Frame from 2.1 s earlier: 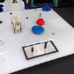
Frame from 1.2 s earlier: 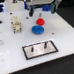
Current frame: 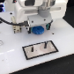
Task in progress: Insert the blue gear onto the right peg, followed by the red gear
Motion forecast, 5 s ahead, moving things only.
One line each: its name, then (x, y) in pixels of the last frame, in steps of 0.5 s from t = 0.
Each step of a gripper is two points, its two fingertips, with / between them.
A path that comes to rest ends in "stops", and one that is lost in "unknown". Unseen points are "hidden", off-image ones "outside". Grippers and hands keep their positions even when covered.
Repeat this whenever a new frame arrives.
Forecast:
blue gear: (38, 30) (38, 30) (39, 30) (41, 29) (43, 29) (46, 31) (48, 38) (48, 43) (48, 43) stops
robot gripper: (30, 33)/(48, 30) (31, 34)/(47, 31) (33, 34)/(46, 31) (34, 33)/(47, 30) (36, 33)/(50, 30) (38, 35)/(54, 32) (40, 43)/(56, 39) (41, 48)/(57, 44) (40, 48)/(56, 44) (40, 48)/(56, 44) (40, 48)/(56, 44)

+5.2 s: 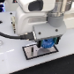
blue gear: (47, 43) (47, 42) (47, 45) (46, 47) stops
robot gripper: (40, 47)/(56, 44) (40, 47)/(56, 44) (39, 50)/(55, 46) (39, 53)/(55, 49) (38, 51)/(57, 47) (37, 43)/(59, 38) (37, 32)/(58, 28) (34, 25)/(53, 22) (31, 21)/(49, 18) (32, 21)/(48, 19) (33, 24)/(48, 22)

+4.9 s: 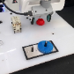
red gear: (40, 22) (40, 22) (41, 22) (41, 22) (42, 20) (44, 18) (45, 19) (49, 23) (51, 30) (51, 36) (49, 41)
robot gripper: (33, 24)/(49, 22) (32, 26)/(48, 23) (34, 25)/(47, 23) (36, 25)/(46, 24) (38, 23)/(46, 22) (39, 21)/(49, 20) (40, 23)/(51, 21) (43, 27)/(55, 25) (45, 34)/(57, 32) (46, 41)/(58, 39) (43, 46)/(55, 43)

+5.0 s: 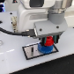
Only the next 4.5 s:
red gear: (49, 41) (48, 40) (47, 40) (48, 40) (48, 41) (48, 42) (48, 41) (47, 43) (47, 45) (47, 45)
robot gripper: (43, 46)/(55, 43) (43, 45)/(54, 42) (42, 45)/(54, 42) (43, 45)/(55, 43) (43, 46)/(54, 43) (42, 46)/(54, 44) (42, 46)/(54, 43) (42, 47)/(54, 45) (41, 49)/(53, 46) (40, 50)/(56, 46)

